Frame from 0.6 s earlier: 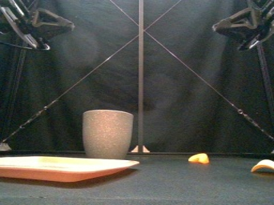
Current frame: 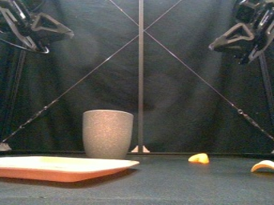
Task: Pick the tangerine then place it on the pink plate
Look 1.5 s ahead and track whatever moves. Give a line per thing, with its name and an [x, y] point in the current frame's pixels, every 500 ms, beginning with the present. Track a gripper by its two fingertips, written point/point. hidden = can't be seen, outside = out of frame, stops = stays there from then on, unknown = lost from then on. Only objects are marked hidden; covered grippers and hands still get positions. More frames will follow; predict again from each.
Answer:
right gripper: [209, 46]/[211, 49] [200, 77]/[206, 98] [190, 117]/[204, 134] [185, 143]/[201, 155]

